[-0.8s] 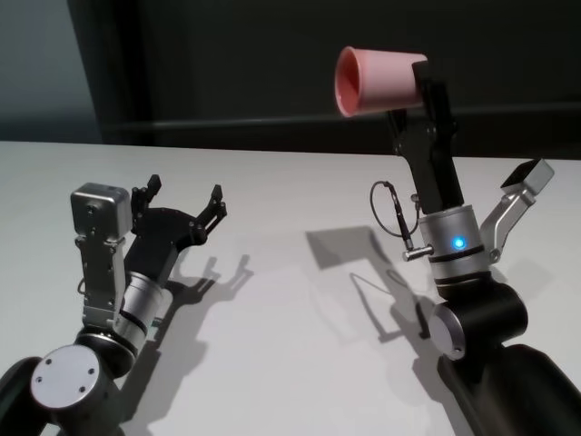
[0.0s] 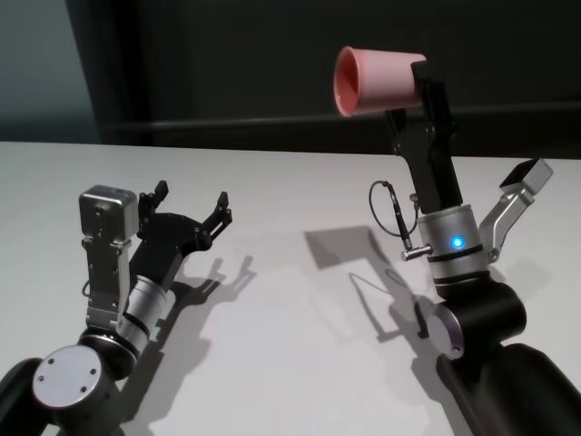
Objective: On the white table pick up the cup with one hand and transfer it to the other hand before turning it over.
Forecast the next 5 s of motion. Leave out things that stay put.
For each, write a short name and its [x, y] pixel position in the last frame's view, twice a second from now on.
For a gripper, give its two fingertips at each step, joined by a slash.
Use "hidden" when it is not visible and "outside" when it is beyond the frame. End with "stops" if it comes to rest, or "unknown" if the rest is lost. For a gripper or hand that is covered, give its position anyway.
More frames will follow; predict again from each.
pink cup: [379, 82] [356, 90] [332, 118] [324, 146] [314, 176] [303, 201] [294, 217] [290, 230] [290, 240] [288, 243] [292, 254]
robot's right gripper: [416, 63]/[391, 83] [384, 68]/[370, 89] [347, 95]/[358, 108] [319, 125]/[349, 124] [294, 162]/[328, 147] [282, 187]/[315, 168] [273, 203]/[305, 185] [266, 217]/[298, 199] [265, 225]/[296, 207] [265, 229]/[299, 209] [266, 229]/[307, 206]

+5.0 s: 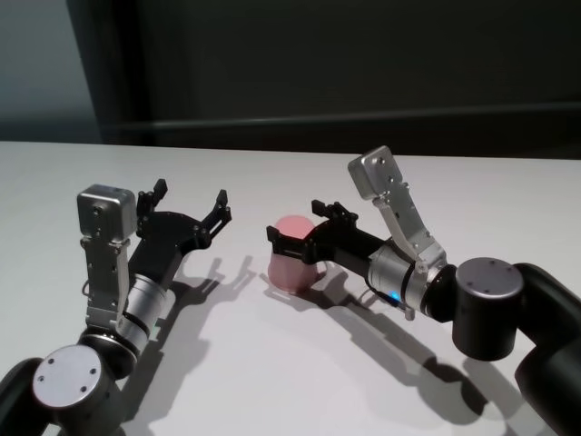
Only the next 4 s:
robot's right gripper: [266, 229]/[307, 206] [266, 218]/[309, 195] [281, 187]/[326, 166] [319, 163]/[369, 147] [357, 162]/[409, 150] [381, 170]/[434, 160] [398, 178]/[454, 170] [414, 187]/[471, 179] [421, 199]/[479, 190]

